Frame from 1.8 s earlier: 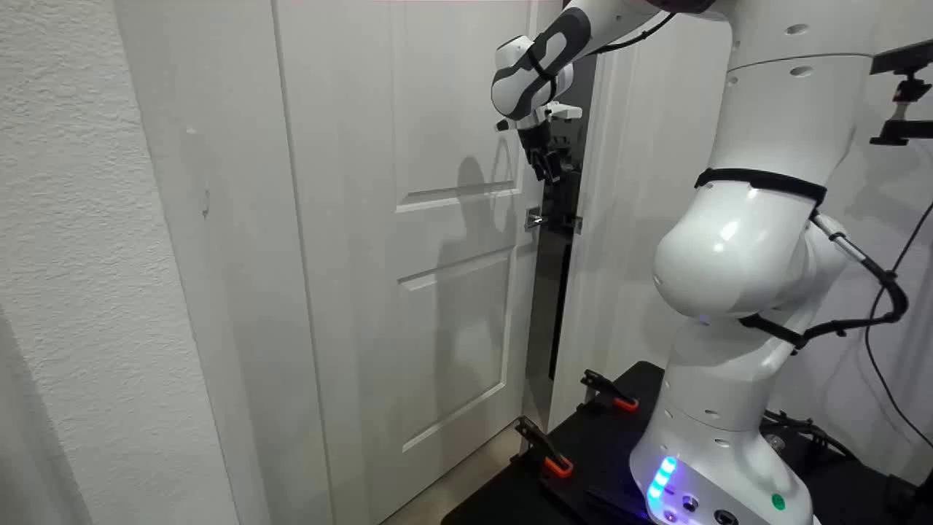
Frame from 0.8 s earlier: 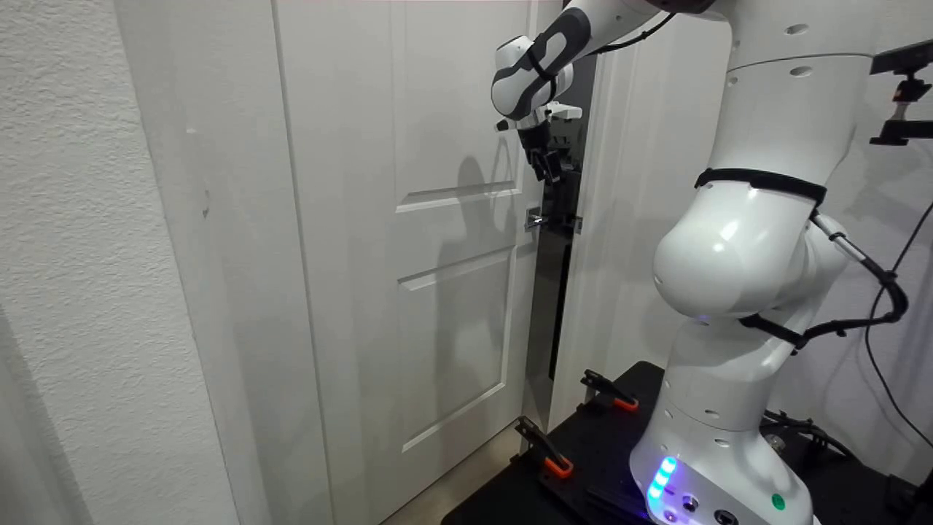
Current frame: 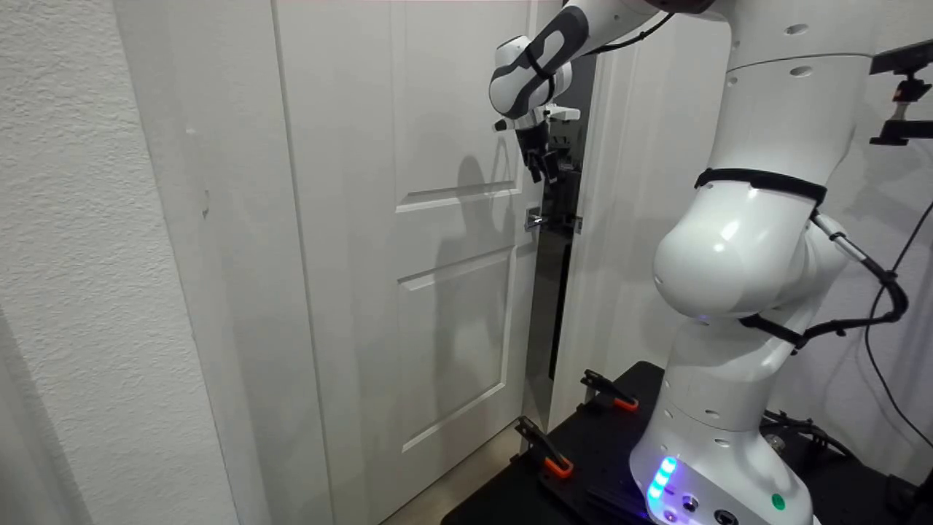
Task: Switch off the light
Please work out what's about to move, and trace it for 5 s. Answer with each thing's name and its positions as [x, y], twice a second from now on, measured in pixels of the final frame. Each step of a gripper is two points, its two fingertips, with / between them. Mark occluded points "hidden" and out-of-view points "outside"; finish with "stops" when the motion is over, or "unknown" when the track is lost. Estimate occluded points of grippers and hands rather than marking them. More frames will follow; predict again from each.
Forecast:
gripper: [537, 182]/[553, 190] [509, 185]/[529, 191] [515, 168]/[544, 169] [516, 135]/[548, 138] [479, 114]/[506, 124] [439, 132]/[460, 148] [403, 153]/[416, 164] [354, 133]/[364, 144] [321, 126]/[340, 128] [300, 130]/[317, 132] [283, 133]/[287, 135]

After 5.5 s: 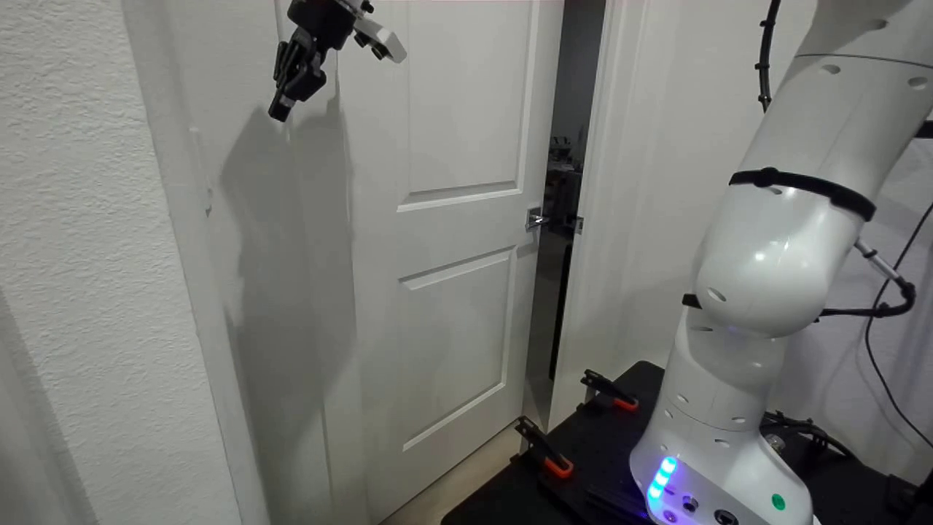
gripper: [275, 117]/[275, 117] [281, 133]/[281, 133] [279, 166]/[279, 166] [268, 181]/[269, 181] [251, 163]/[251, 164] [232, 163]/[232, 164] [218, 171]/[218, 171] [215, 180]/[215, 180] [215, 181]/[216, 182] [220, 188]/[220, 188] [249, 197]/[249, 197]

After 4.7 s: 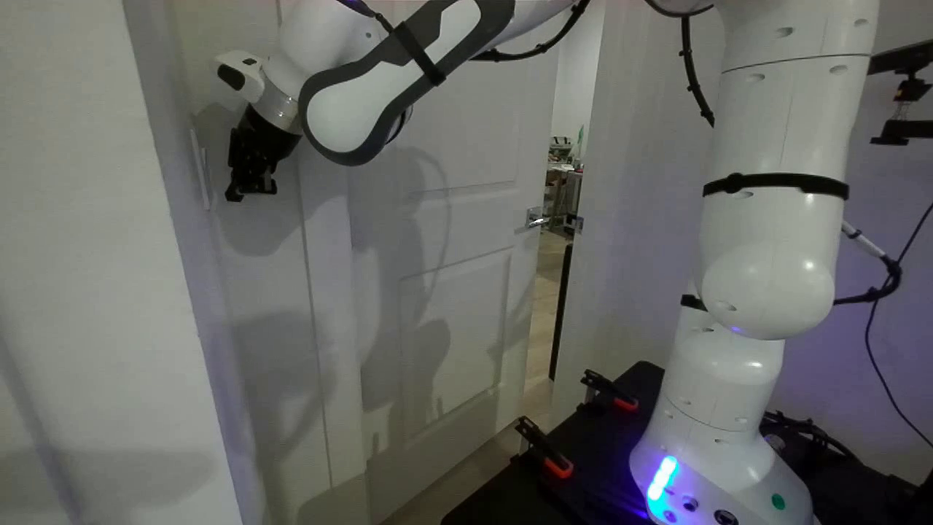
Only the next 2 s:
gripper: [232, 197]/[232, 197] [266, 187]/[267, 188] [323, 162]/[323, 162] [405, 128]/[418, 141] [457, 103]/[480, 125]

